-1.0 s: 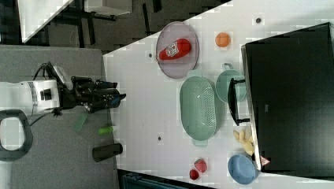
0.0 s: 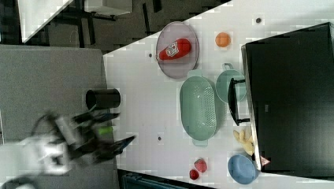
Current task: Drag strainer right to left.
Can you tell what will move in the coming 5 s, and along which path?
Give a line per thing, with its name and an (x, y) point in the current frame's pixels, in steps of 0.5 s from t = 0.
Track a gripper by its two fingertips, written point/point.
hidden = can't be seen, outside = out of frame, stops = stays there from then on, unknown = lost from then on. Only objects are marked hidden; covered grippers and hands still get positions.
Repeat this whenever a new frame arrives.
green oval strainer: (199, 108) (199, 108) (199, 108) (197, 108) (194, 109) (186, 110) (174, 113) (161, 115) (151, 116) (143, 115) (138, 114)
black robot gripper: (120, 114)/(136, 136) (159, 107)/(169, 129) (194, 100)/(199, 121) (193, 101)/(197, 122) (191, 103)/(194, 123) (184, 105)/(185, 124) (171, 106)/(173, 125) (159, 107)/(160, 125) (149, 108)/(150, 126) (144, 109)/(145, 127) (139, 109)/(140, 126)

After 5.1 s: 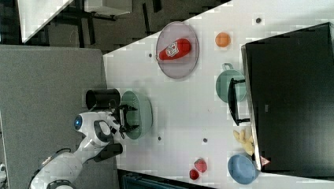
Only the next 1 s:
black robot gripper: (138, 109)/(139, 126) (117, 107)/(122, 121) (97, 105)/(105, 116)

